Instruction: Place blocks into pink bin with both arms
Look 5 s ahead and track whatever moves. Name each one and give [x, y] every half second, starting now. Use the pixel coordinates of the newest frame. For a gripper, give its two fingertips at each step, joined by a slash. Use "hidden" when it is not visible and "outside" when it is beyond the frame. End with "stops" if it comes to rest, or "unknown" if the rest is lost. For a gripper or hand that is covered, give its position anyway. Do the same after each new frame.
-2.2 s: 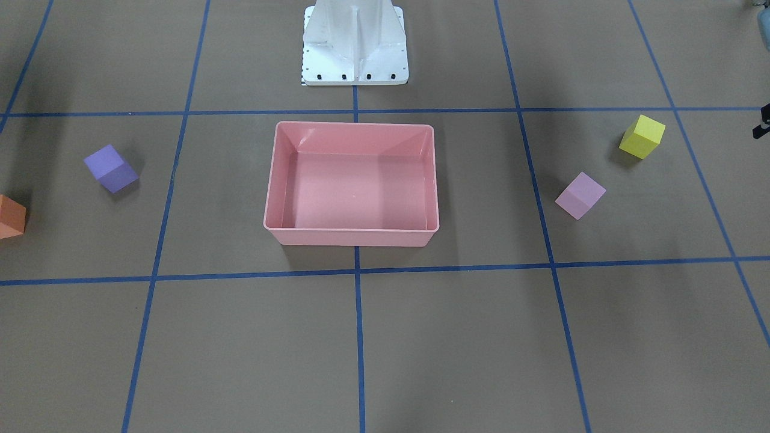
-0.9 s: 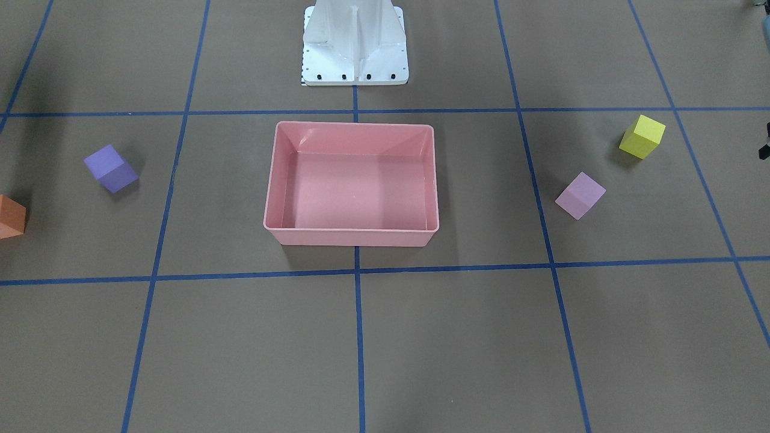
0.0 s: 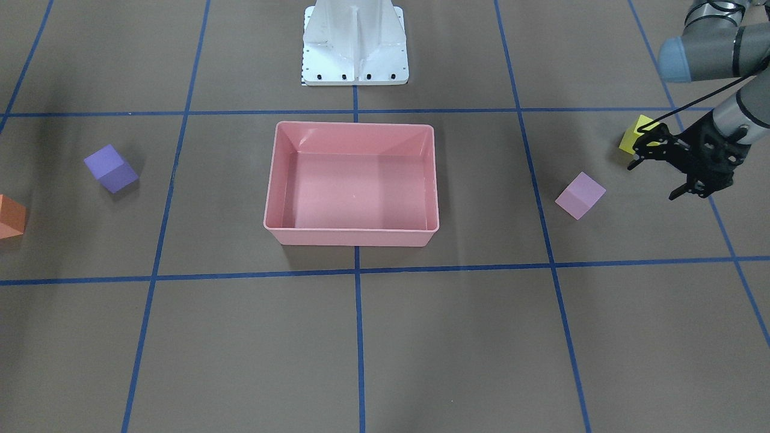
pink block: [580, 195] [580, 195] [580, 195] [572, 195] [558, 196] [491, 187] [425, 181] [400, 188] [376, 194] [368, 196] [368, 196]
robot's left gripper: [672, 196]/[633, 169] [620, 202]/[583, 177] [605, 205]/[570, 181] [591, 205]/[567, 188] [577, 203]/[554, 187] [514, 198]/[488, 188] [424, 176]/[396, 169] [410, 173]/[370, 165] [447, 172]/[402, 157] [570, 195]/[527, 173] [611, 200]/[567, 175]
robot's right gripper: outside outside outside outside outside outside outside outside [49, 178]/[0, 188] [115, 172]/[71, 189] [133, 165]/[91, 184]

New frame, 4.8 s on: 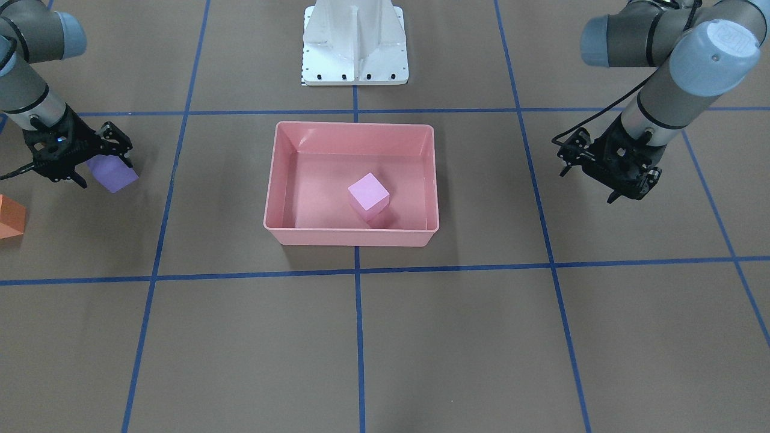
purple block: [111, 168] [111, 168] [144, 169] [205, 169] [264, 179] [319, 199] stops
robot's left gripper: [608, 200]/[565, 176] [612, 199]/[569, 175] [612, 199]/[569, 175] [612, 199]/[568, 175] [614, 198]/[571, 175] [629, 194]/[588, 170] [673, 178]/[632, 154] [696, 150]/[656, 130] [703, 139]/[663, 124] [691, 140]/[653, 126] [670, 140]/[634, 125]
robot's right gripper: [129, 167]/[87, 186] [135, 164]/[96, 182] [147, 168]/[120, 180] [211, 180]/[182, 185] [287, 167]/[254, 166] [334, 164]/[293, 161] [327, 167]/[279, 164] [259, 180]/[205, 181] [185, 183]/[127, 192] [146, 180]/[88, 190] [139, 180]/[80, 190]

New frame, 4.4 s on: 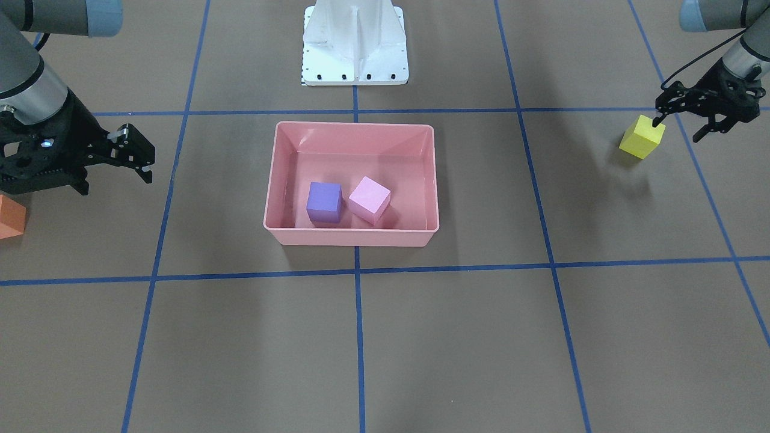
yellow block: [642, 136] [638, 135] [634, 134] [627, 134] [556, 140] [485, 146] [445, 151] [424, 155] [407, 159] stops
robot's left gripper: [694, 140]/[656, 126] [672, 140]/[635, 125] [664, 141]/[630, 127] [642, 137]/[621, 127] [590, 145]/[565, 134] [510, 147]/[482, 137] [444, 144]/[416, 136] [439, 138]/[394, 126] stops
robot's right gripper: [148, 180]/[89, 191] [139, 180]/[80, 190] [135, 179]/[76, 189] [123, 179]/[65, 190] [67, 178]/[7, 192] [23, 188]/outside outside outside outside outside outside

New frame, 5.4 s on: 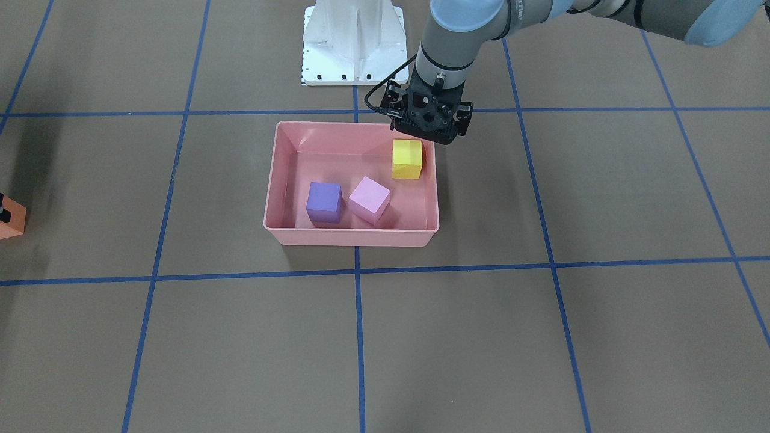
orange block: [6, 216] [6, 216] [8, 216] [21, 209] [33, 203] [82, 191] [178, 170] [274, 150] [303, 163] [306, 172] [306, 172]
robot's left gripper: [440, 143]/[395, 130] [438, 149]/[394, 136] [438, 150]/[394, 137] [438, 151]/[394, 139] [451, 152]/[407, 139] [550, 162]/[503, 148] [653, 181]/[604, 163] [718, 202]/[669, 180] [728, 200]/[678, 179] [767, 190]/[716, 174] outside
robot's right gripper: [6, 219]/outside [1, 217]/outside [9, 218]/outside [13, 220]/outside [29, 215]/outside [102, 196]/[66, 200] [229, 178]/[197, 179] [304, 155]/[274, 153] [320, 148]/[276, 145] [274, 157]/[224, 155] [149, 174]/[90, 181]

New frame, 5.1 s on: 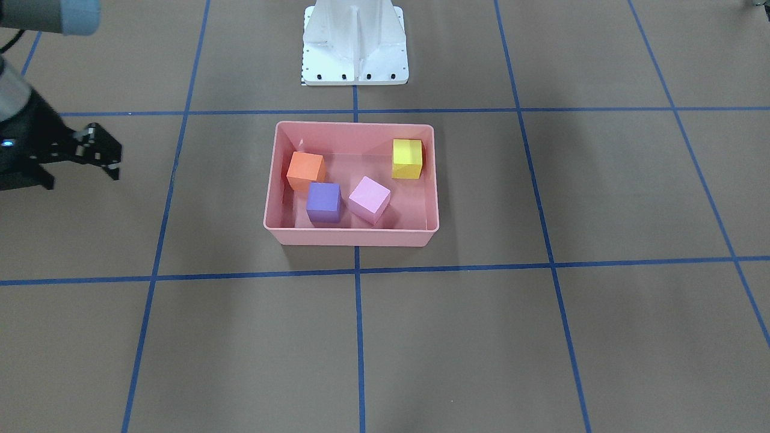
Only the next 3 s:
robot's right gripper: [115, 176]/[55, 185] outside outside outside stops

